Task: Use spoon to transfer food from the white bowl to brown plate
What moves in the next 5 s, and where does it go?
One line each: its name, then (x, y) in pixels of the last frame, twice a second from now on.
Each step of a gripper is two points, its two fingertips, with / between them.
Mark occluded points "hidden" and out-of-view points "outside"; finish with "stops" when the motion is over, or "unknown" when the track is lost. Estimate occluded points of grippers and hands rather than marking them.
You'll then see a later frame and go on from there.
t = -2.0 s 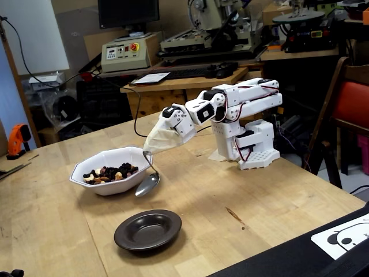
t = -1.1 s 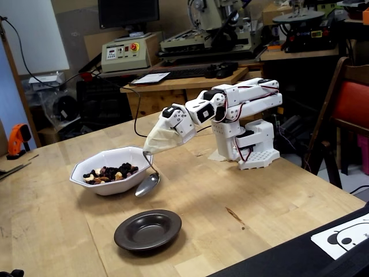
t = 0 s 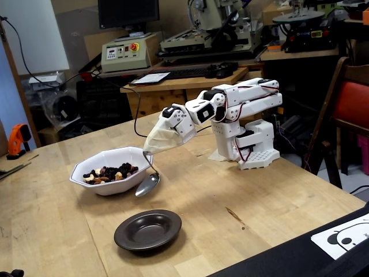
bent metal spoon: (149, 178) (149, 178) (149, 178) (146, 173) (153, 172) (148, 159) (141, 149) (135, 142) (123, 143) (117, 146) (120, 151)
taped white gripper: (144, 150)/(146, 154) (144, 150)/(146, 154) (144, 150)/(146, 154) (141, 145)/(144, 148) (147, 144)/(150, 147) (142, 130)/(144, 133) (132, 122)/(134, 125) (125, 116)/(127, 119) (114, 117)/(116, 120) (108, 120)/(110, 123) (111, 125)/(113, 129)

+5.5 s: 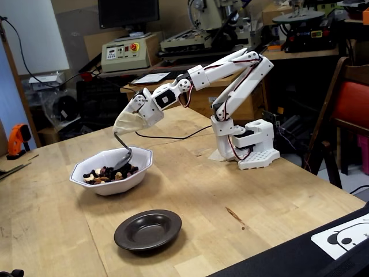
bent metal spoon: (124, 156) (129, 163) (131, 166) (126, 166) (119, 163) (116, 165) (122, 170) (121, 167) (122, 167) (121, 166) (121, 162)
tan nut: (118, 175) (118, 175) (118, 175) (115, 175) (108, 173) (104, 171) stops
taped white gripper: (114, 131)/(116, 134) (116, 139)/(119, 142) (118, 143)/(120, 147) (114, 145)/(116, 148) (108, 140)/(110, 143) (108, 139)/(110, 142) (115, 145)/(117, 148) (112, 144)/(114, 148) (112, 144)/(114, 148) (111, 143)/(114, 146) (110, 138)/(112, 142)

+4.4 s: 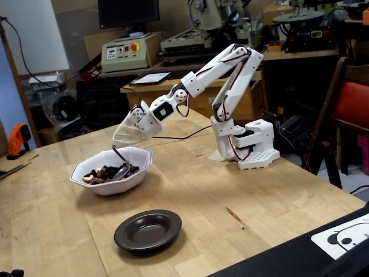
bent metal spoon: (122, 167) (120, 162) (123, 163) (124, 165) (125, 166) (124, 167) (115, 166) (113, 167) (117, 167) (118, 165) (117, 163)
taped white gripper: (112, 144)/(114, 148) (110, 138)/(112, 141) (111, 138)/(114, 142) (111, 141)/(114, 145) (112, 144)/(114, 148) (111, 146)/(113, 150) (105, 144)/(107, 147) (106, 144)/(108, 147) (113, 144)/(115, 147) (116, 140)/(118, 144) (117, 137)/(119, 141)

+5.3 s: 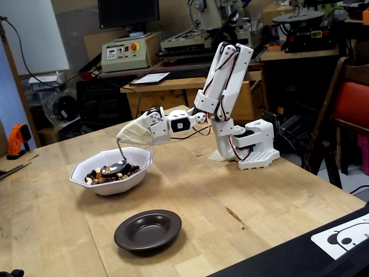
bent metal spoon: (116, 163) (109, 147) (103, 138) (98, 136) (102, 131) (121, 140) (140, 148) (155, 153) (163, 162) (166, 174) (170, 185)
tan nut: (107, 170) (98, 152) (92, 144) (87, 142) (92, 139) (112, 149) (132, 159) (149, 167) (158, 176) (162, 188) (167, 200)
purple food piece: (104, 171) (95, 154) (89, 145) (85, 144) (89, 140) (108, 150) (128, 161) (145, 168) (153, 177) (157, 189) (162, 201)
taped white gripper: (117, 137)/(119, 140) (114, 120)/(115, 123) (109, 112)/(110, 115) (101, 108)/(103, 111) (105, 101)/(107, 105) (123, 107)/(125, 111) (140, 113)/(142, 117) (155, 118)/(157, 122) (161, 127)/(163, 130) (162, 139)/(165, 143) (163, 153)/(167, 156)

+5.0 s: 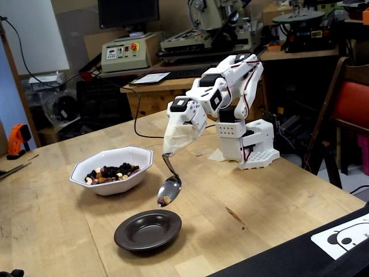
bent metal spoon: (170, 185) (165, 181) (161, 188) (152, 183) (149, 182) (133, 175) (123, 155) (123, 137) (130, 131) stops
tan nut: (167, 200) (160, 197) (156, 204) (146, 225) (144, 230) stops
purple food piece: (162, 201) (156, 198) (152, 205) (146, 232) (145, 238) stops
taped white gripper: (163, 153)/(167, 156) (159, 148)/(162, 151) (155, 155)/(158, 158) (146, 150)/(149, 154) (144, 148)/(147, 152) (127, 143)/(130, 147) (120, 124)/(122, 127) (122, 106)/(124, 110) (130, 100)/(132, 103) stops

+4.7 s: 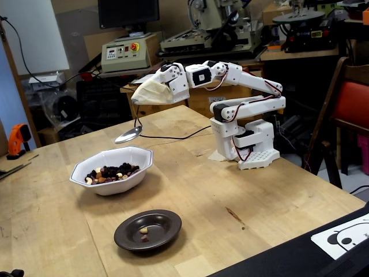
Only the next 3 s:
bent metal spoon: (131, 130) (131, 130) (134, 136) (140, 159) (133, 153) (126, 147) (122, 144)
taped white gripper: (132, 99)/(134, 103) (132, 99)/(134, 103) (133, 106)/(135, 109) (136, 130)/(139, 133) (132, 124)/(134, 127) (128, 117)/(130, 121) (125, 114)/(127, 117)

